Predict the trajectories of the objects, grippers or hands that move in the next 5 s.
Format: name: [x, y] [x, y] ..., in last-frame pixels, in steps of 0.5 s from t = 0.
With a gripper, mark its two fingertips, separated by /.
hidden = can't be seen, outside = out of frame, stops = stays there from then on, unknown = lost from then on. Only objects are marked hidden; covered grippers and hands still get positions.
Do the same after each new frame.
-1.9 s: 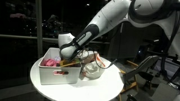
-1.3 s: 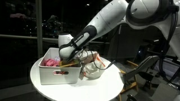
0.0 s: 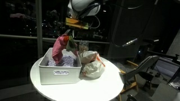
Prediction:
pink cloth: [62, 48] [75, 38] [91, 44] [96, 48] [94, 54] [92, 57] [91, 60] [89, 62] [86, 58] [85, 59] [85, 59]
plush carrot with green leaves: [69, 43] [84, 33] [98, 37] [103, 42] [100, 49] [98, 53] [95, 56] [92, 58] [88, 54] [84, 58] [83, 57]
gripper: [69, 40]/[68, 40] [84, 29]/[83, 29] [99, 35]/[98, 35] [104, 40]/[103, 40] [100, 49]/[100, 49] [99, 49]/[98, 49] [97, 56]/[96, 56] [93, 55]/[92, 55] [90, 50]/[89, 50] [86, 52]/[85, 52] [83, 51]/[83, 51]

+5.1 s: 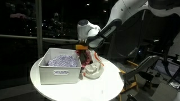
pink cloth: [85, 59] [85, 60] [87, 61] stops
plush carrot with green leaves: [83, 57] [87, 59] [92, 60] hidden hidden hidden hidden hidden hidden hidden hidden
gripper: [83, 50]/[82, 50] [88, 54]/[87, 54] [96, 60]/[95, 60] [99, 61]/[97, 61] [99, 56]/[93, 56] [93, 53]/[85, 52] [88, 57]/[80, 53] [87, 55]/[81, 50] [84, 56]/[79, 51] [85, 59]/[80, 54] [83, 58]/[80, 55]

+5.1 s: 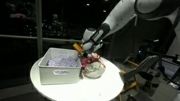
white and red plastic bag: [93, 65] [93, 65] [93, 64] [94, 62] [95, 60] [95, 59] [96, 58] [97, 57] [97, 57] [96, 59] [96, 59]
gripper: [82, 58]/[80, 56] [80, 55]/[80, 55] [87, 50]/[87, 50] [93, 44]/[93, 44] [97, 39]/[97, 39] [94, 45]/[94, 45] [95, 47]/[95, 47] [102, 37]/[102, 37] [104, 33]/[104, 33] [98, 42]/[98, 42] [97, 45]/[95, 44]

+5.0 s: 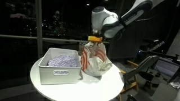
purple checkered cloth: [62, 63] [62, 63] [62, 63] [62, 63] [62, 63] [62, 63] [62, 63] [62, 64] [62, 64] [64, 60] [68, 52]
gripper: [97, 45]/[95, 44] [95, 44]/[87, 43] [86, 44]/[77, 44] [78, 49]/[69, 51] [76, 52]/[67, 54] [72, 57]/[63, 59] [69, 61]/[60, 63] [71, 65]/[62, 67] [71, 65]/[67, 66] [69, 60]/[69, 60] [70, 42]/[70, 42]

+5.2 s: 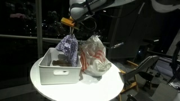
white and red plastic bag: [95, 57] [95, 57] [95, 58] [95, 58] [95, 59] [95, 59] [95, 59] [95, 59] [95, 60] [96, 61] [96, 61]
purple checkered cloth: [69, 48] [76, 37] [83, 30] [91, 29] [96, 34] [101, 40] [103, 43] [99, 41] [100, 39] [103, 39] [106, 42]
gripper: [72, 36]/[72, 35] [80, 21]/[79, 21] [85, 10]/[85, 10] [95, 8]/[94, 7] [101, 16]/[101, 16] [106, 22]/[105, 22] [107, 24]/[107, 23] [101, 25]/[101, 25] [103, 21]/[103, 21] [105, 23]/[105, 22] [110, 26]/[110, 26]

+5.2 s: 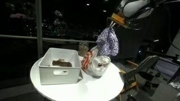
purple checkered cloth: [108, 43] [101, 47] [94, 48] [90, 51] [93, 52] [97, 52] [98, 54] [97, 56] [97, 58] [97, 59] [97, 61]
gripper: [108, 29]/[108, 29] [104, 36]/[104, 36] [94, 34]/[94, 34] [90, 40]/[89, 40] [96, 38]/[96, 38] [102, 43]/[101, 43] [107, 49]/[107, 49] [103, 52]/[102, 52] [98, 48]/[98, 48] [98, 56]/[98, 56] [100, 56]/[97, 57]

